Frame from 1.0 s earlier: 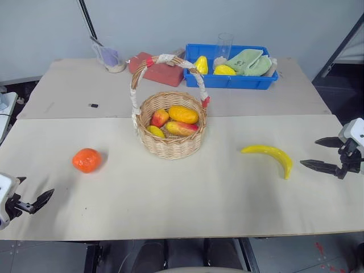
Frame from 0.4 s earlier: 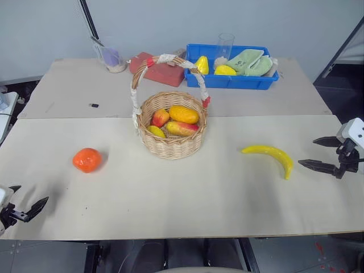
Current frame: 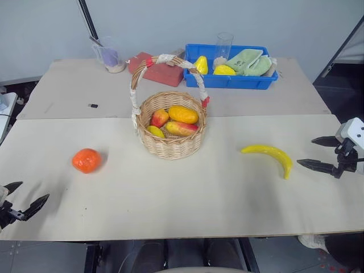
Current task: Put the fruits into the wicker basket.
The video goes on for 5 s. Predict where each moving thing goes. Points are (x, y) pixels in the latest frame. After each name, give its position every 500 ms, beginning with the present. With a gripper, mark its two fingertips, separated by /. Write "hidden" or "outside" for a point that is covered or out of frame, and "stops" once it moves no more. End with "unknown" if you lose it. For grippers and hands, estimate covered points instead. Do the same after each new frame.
orange: (86, 160) (86, 160) (86, 160) (92, 158) (158, 109) (173, 119) (179, 136) (177, 136) stops
yellow banana: (273, 155) (273, 155) (273, 155) (273, 155) (273, 155) (273, 155) (273, 155) (247, 141) (215, 124) (164, 102) (168, 117)
left gripper: (23, 181)/(49, 194) (44, 156)/(70, 169) (80, 149)/(101, 157) (85, 150)/(107, 156) (155, 94)/(175, 116) (174, 111)/(187, 138) (185, 137)/(189, 173) (163, 136)/(171, 169) (134, 134)/(150, 161) (113, 124)/(134, 150) (113, 111)/(136, 138)
right gripper: (311, 141)/(296, 161) (294, 130)/(282, 153) (243, 113)/(241, 146) (230, 110)/(228, 144) (242, 104)/(237, 139) (263, 123)/(253, 149) (289, 148)/(273, 164) (261, 137)/(248, 149) (225, 119)/(216, 129) (175, 100)/(166, 108) (178, 98)/(163, 118)

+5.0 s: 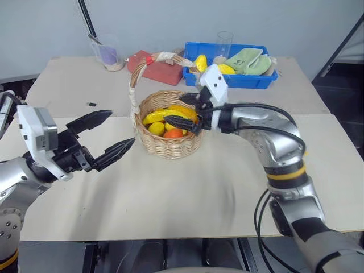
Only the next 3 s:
orange: (174, 136) (171, 136) (172, 135) (178, 129) (220, 122) (238, 120) (237, 120)
yellow banana: (168, 117) (166, 117) (167, 116) (179, 111) (227, 106) (248, 104) (247, 104)
wicker basket with fruit: (171, 117) (171, 117) (171, 115) (181, 109) (231, 104) (253, 102) (253, 102)
left gripper: (113, 111)/(136, 138) (127, 118)/(146, 146) (128, 118)/(147, 145) (131, 114)/(150, 142) (145, 108)/(162, 138) (119, 125)/(138, 148) (81, 147)/(104, 165)
right gripper: (178, 98)/(163, 118) (215, 97)/(197, 113) (204, 91)/(191, 100) (215, 93)/(205, 96) (267, 94)/(253, 95) (293, 109)/(275, 119) (292, 131)/(276, 147)

